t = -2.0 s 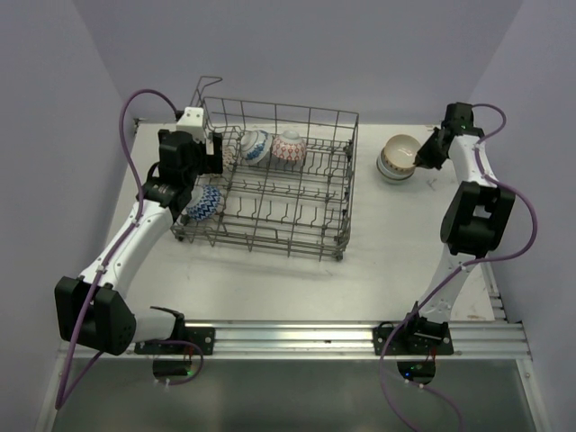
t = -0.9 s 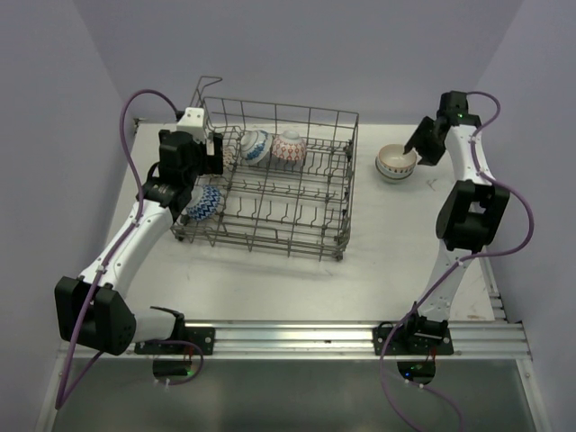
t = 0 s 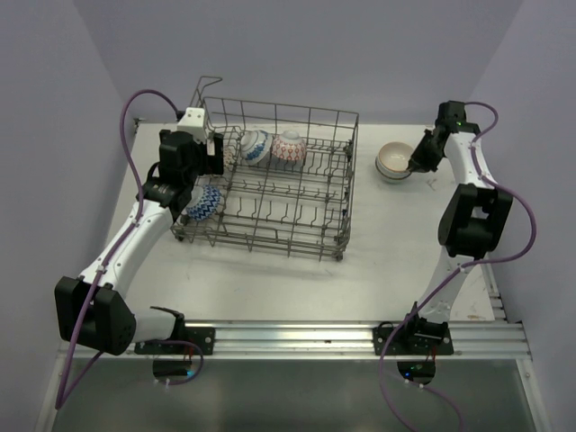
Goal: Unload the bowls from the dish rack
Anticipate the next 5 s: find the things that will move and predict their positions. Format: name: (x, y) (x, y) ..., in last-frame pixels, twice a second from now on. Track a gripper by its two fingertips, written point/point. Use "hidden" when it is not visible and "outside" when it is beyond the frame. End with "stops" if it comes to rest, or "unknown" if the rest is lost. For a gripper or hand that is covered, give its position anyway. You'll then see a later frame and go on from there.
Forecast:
red-patterned bowl with blue interior: (289, 148) (289, 148) (289, 148) hidden hidden hidden hidden hidden hidden hidden (298, 167)
robot's right gripper: (409, 168)/(412, 170) (369, 119)/(389, 127) (286, 153)/(312, 134) (283, 163)/(296, 135) (276, 159)/(284, 131) (279, 159)/(288, 132) (281, 156)/(287, 135) (286, 151)/(294, 131) (295, 141)/(305, 122) (300, 135)/(316, 119) (295, 174)/(314, 167)

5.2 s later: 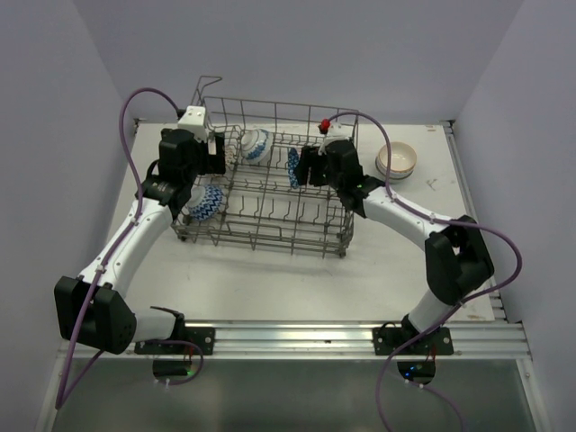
red-patterned bowl with blue interior: (298, 167) (297, 172) (297, 174) (296, 176) (295, 177) (296, 177) (294, 178) (292, 181) (292, 168) (344, 135) (385, 138)
robot's right gripper: (295, 171)/(314, 168) (295, 174)/(312, 177) (294, 182)/(322, 186) (300, 177)/(323, 179) (311, 184)/(318, 185) (315, 177)/(316, 177) (313, 178)/(314, 178) (309, 183)/(309, 183) (299, 175)/(300, 175) (353, 141)/(353, 141) (410, 149)/(411, 150)

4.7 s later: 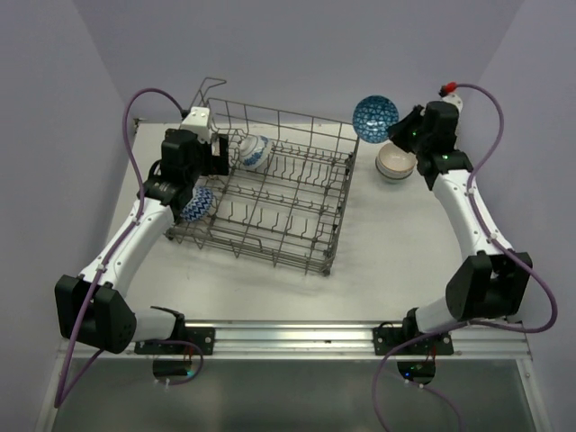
red-patterned bowl with blue interior: (375, 119) (390, 147) (397, 147) (397, 154) (398, 155) (399, 155) (399, 155) (399, 155) hidden (399, 155) (399, 155)
robot's left gripper: (193, 151)/(226, 155) (193, 151)/(226, 155) (193, 152)/(226, 155) (193, 152)/(226, 156) (193, 152)/(226, 156) (175, 147)/(211, 148) (153, 147)/(191, 145) (163, 158)/(200, 157) (190, 148)/(224, 151) (192, 195)/(224, 198) (187, 200)/(217, 202)
robot's right gripper: (389, 130)/(390, 130) (406, 162)/(407, 162) (412, 157)/(413, 157) (407, 160)/(418, 168) (411, 138)/(428, 150) (341, 145)/(357, 148) (344, 193)/(351, 194) (346, 178)/(347, 178) (349, 166)/(379, 163) (359, 169)/(387, 173) (356, 171)/(384, 175)

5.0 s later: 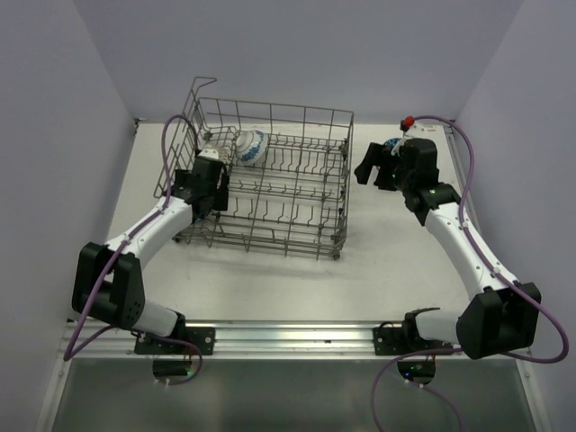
robot's left gripper: (187, 200)/(217, 202) (191, 198)/(217, 201) (190, 198)/(218, 204) (193, 197)/(215, 204) (198, 193)/(218, 200) (199, 187)/(219, 193) (192, 189)/(222, 199) (194, 193)/(221, 202) (192, 193)/(219, 202) (184, 192)/(213, 200) (188, 180)/(219, 189)

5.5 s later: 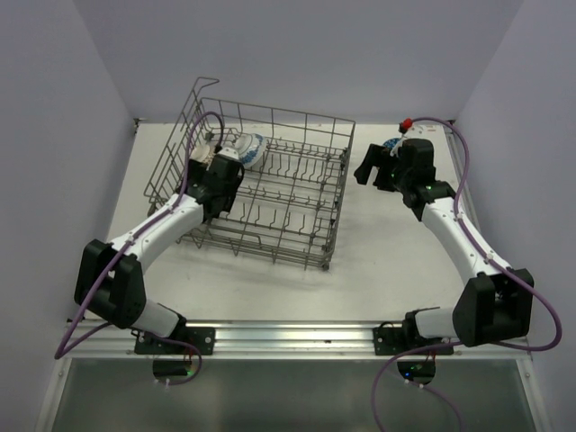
blue zigzag bowl with orange interior: hidden hidden hidden (193, 201) (193, 201) (195, 199) hidden hidden hidden (226, 159) (247, 164)
robot's left gripper: (185, 189)/(216, 199) (178, 195)/(208, 205) (179, 194)/(208, 206) (181, 197)/(205, 208) (180, 192)/(205, 203) (185, 193)/(203, 202) (184, 185)/(202, 193) (190, 177)/(190, 177) (188, 158)/(188, 158) (205, 148)/(205, 148) (234, 153)/(234, 153)
robot's right gripper: (356, 173)/(382, 178) (356, 173)/(382, 178) (356, 173)/(382, 178) (356, 173)/(383, 178) (356, 174)/(382, 179) (356, 174)/(382, 179) (356, 174)/(382, 179) (356, 174)/(382, 179) (356, 174)/(381, 179) (337, 166)/(358, 166) (276, 167)/(296, 164)

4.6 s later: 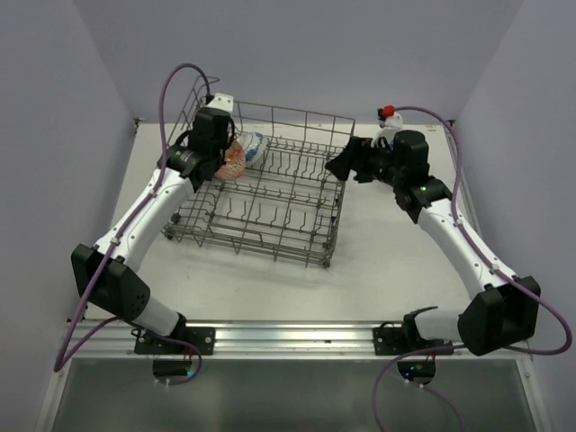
blue zigzag bowl with orange interior: (226, 159) (250, 165) (261, 168) (269, 168) (331, 139) (376, 197) (379, 214) stops
robot's left gripper: (209, 149)/(209, 149) (236, 155)/(236, 155) (245, 156)/(245, 156) (239, 157)/(257, 161) (212, 132)/(248, 139) (205, 154)/(238, 160) (194, 151)/(229, 155) (193, 151)/(229, 155) (199, 151)/(233, 158) (235, 120)/(267, 127) (242, 140)/(271, 148)
robot's right gripper: (326, 165)/(347, 164) (272, 167)/(291, 164) (270, 174)/(283, 174) (278, 173)/(279, 173) (348, 140)/(349, 141) (389, 210)/(390, 210) (389, 226)/(390, 226) (381, 219)/(396, 230) (387, 203)/(411, 220) (384, 195)/(407, 210) (374, 197)/(395, 211)

